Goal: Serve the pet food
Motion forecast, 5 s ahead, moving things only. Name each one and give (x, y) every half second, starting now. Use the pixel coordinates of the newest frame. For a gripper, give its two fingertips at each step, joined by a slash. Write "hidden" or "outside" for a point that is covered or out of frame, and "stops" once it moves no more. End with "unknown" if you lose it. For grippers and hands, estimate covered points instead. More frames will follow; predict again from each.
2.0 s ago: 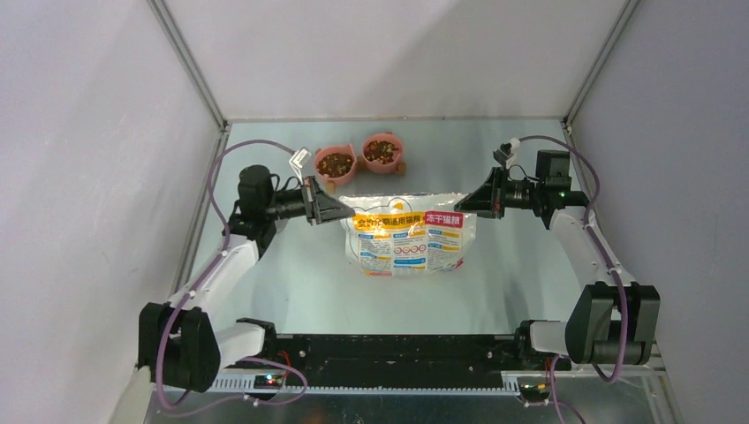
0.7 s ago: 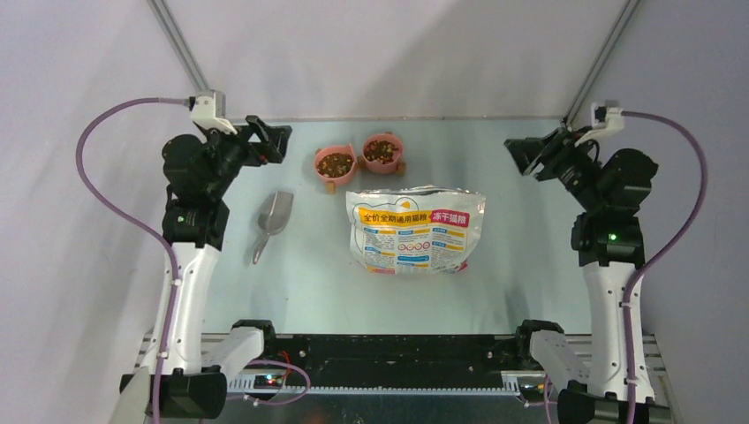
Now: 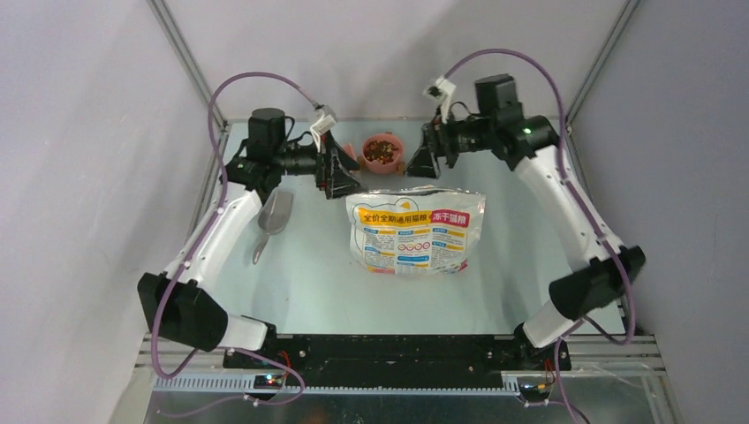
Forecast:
white printed pet food bag: (414, 231) (414, 231) (415, 232) (416, 234) (417, 235) (417, 235) (416, 235) (415, 234) (415, 234) (412, 232) (430, 228)
robot's left gripper: (362, 168)/(369, 188) (371, 199)/(371, 213) (375, 203)/(377, 213) (374, 199)/(376, 209) (375, 211)/(376, 212) (372, 207)/(373, 213) (359, 204)/(360, 215) (365, 209)/(365, 209) (363, 206)/(363, 206) (353, 201)/(353, 201) (348, 194)/(348, 194)
robot's right gripper: (403, 172)/(414, 157) (379, 211)/(381, 197) (380, 215)/(381, 207) (383, 213)/(383, 208) (381, 213)/(381, 213) (376, 220)/(377, 214) (367, 218)/(367, 212) (364, 213)/(364, 213) (369, 209)/(369, 209) (403, 203)/(403, 203) (435, 201)/(435, 201)

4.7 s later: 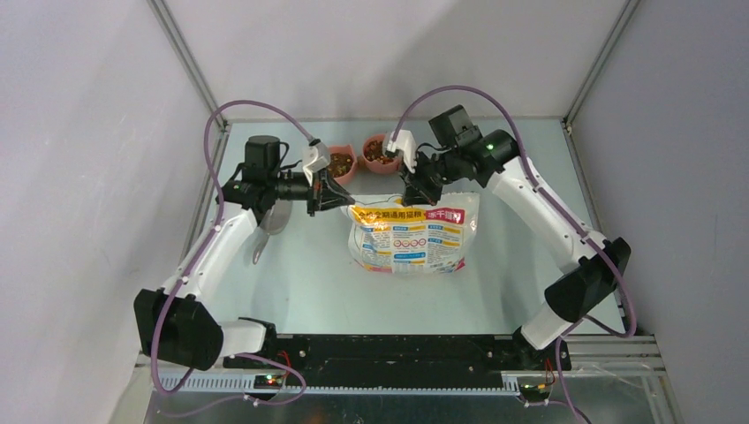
white printed pet food bag: (413, 232) (433, 229) (434, 238) (427, 243) (424, 246) (424, 246) (423, 244) (406, 240) (401, 236) stops
robot's left gripper: (353, 200)/(353, 200) (342, 191)/(342, 191) (358, 176)/(363, 195) (370, 178)/(373, 201) (391, 204)/(387, 228) (391, 203)/(391, 217) (389, 212)/(389, 212) (370, 214)/(370, 214) (362, 209)/(362, 209) stops
robot's right gripper: (406, 202)/(406, 202) (457, 200)/(457, 200) (424, 215)/(424, 215) (409, 225)/(409, 225) (410, 225)/(410, 225) (410, 224)/(410, 224) (413, 219)/(413, 219) (399, 211)/(399, 211) (428, 204)/(428, 204) (467, 203)/(467, 203) (464, 192)/(472, 180)

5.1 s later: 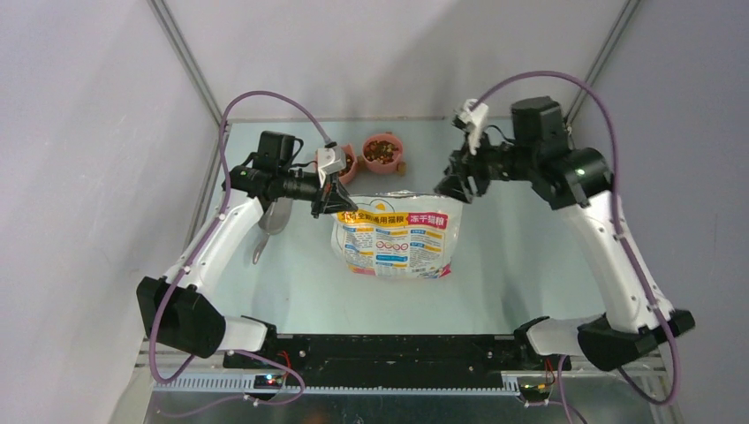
white printed pet food bag: (397, 235) (394, 235) (381, 219) (374, 211) (372, 214) (371, 215) (375, 216) (377, 216) (384, 216) (397, 216) (401, 218)
robot's left gripper: (358, 207)/(358, 207) (356, 206)/(356, 206) (345, 185)/(345, 185) (339, 173)/(339, 173) (336, 180)/(336, 180) (333, 182)/(333, 182) (334, 179)/(334, 179) (327, 179)/(327, 179) (318, 176)/(318, 176) (291, 144)/(301, 161) (349, 157)/(353, 181)
robot's right gripper: (435, 188)/(444, 173) (363, 200)/(379, 178) (350, 190)/(357, 178) (339, 177)/(348, 161) (344, 183)/(345, 180) (348, 184)/(348, 184) (363, 183)/(363, 183) (368, 183)/(368, 183) (372, 181)/(372, 181) (397, 181)/(397, 181) (387, 188)/(387, 188)

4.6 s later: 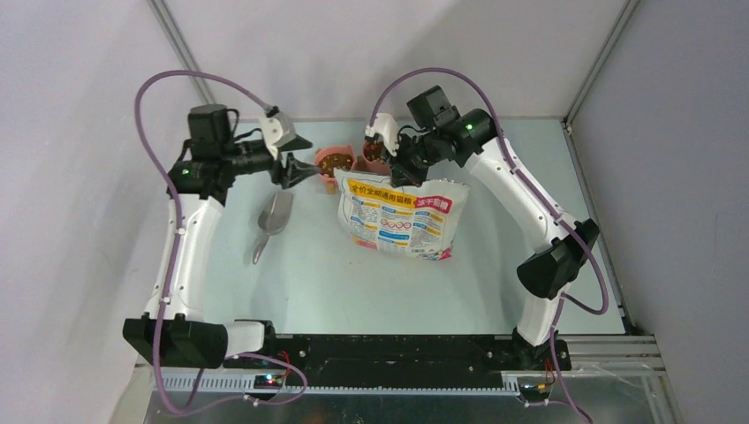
robot's left gripper: (314, 146)/(322, 168) (362, 156)/(365, 181) (383, 185)/(383, 185) (383, 182)/(383, 182) (381, 180)/(381, 180) (379, 179)/(379, 179) (375, 179)/(375, 179) (372, 178)/(372, 178) (360, 179)/(360, 179) stops
robot's right gripper: (392, 184)/(392, 184) (386, 189)/(386, 189) (385, 186)/(385, 186) (392, 183)/(392, 183) (410, 184)/(410, 184) (427, 186)/(427, 186) (448, 187)/(448, 187) (479, 188)/(479, 188) (484, 186)/(495, 170) (397, 183)/(403, 161) (385, 198)/(385, 186)

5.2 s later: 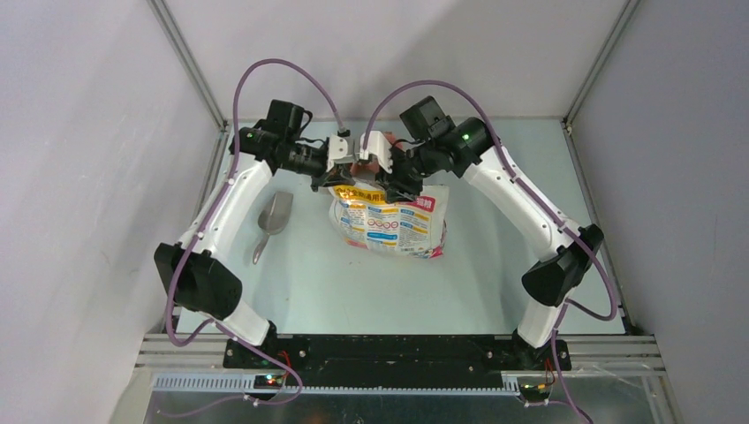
robot's left gripper: (355, 182)/(355, 182) (351, 168)/(352, 180) (321, 143)/(327, 173) (310, 134)/(321, 165) (311, 134)/(322, 165) (312, 137)/(323, 167) (313, 138)/(324, 168) (313, 138)/(324, 169) (315, 137)/(326, 168) (268, 101)/(301, 115) (318, 93)/(340, 114)
robot's right gripper: (386, 201)/(386, 191) (388, 185)/(390, 174) (391, 189)/(392, 178) (389, 188)/(389, 184) (389, 188)/(390, 183) (407, 191)/(407, 187) (405, 192)/(405, 189) (401, 198)/(402, 194) (401, 191)/(401, 190) (426, 165)/(432, 154) (447, 175)/(456, 168)

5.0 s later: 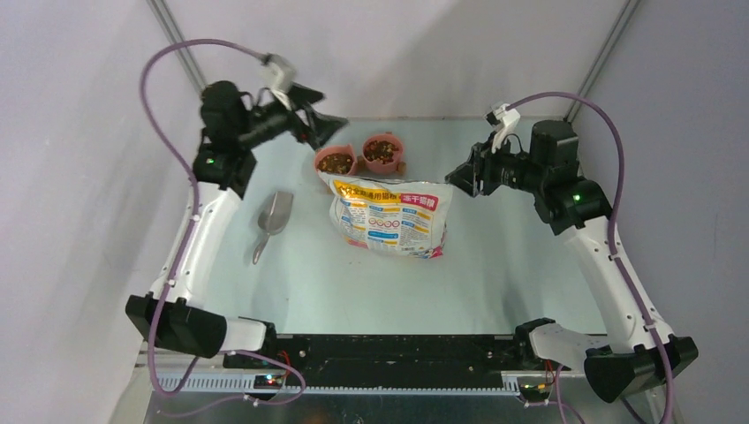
robot's left gripper: (327, 96)/(348, 119) (408, 149)/(412, 183) (424, 165)/(426, 198) (429, 171)/(431, 194) (433, 176)/(435, 195) (436, 177)/(437, 192) (435, 185)/(435, 185) (428, 182)/(428, 182) (419, 182)/(419, 182) (409, 181)/(409, 181) (387, 176)/(387, 176)
robot's right gripper: (446, 177)/(455, 169) (437, 191)/(442, 183) (435, 194)/(441, 182) (438, 190)/(446, 175) (437, 191)/(442, 179) (436, 190)/(440, 179) (437, 186)/(437, 186) (436, 184)/(436, 184) stops

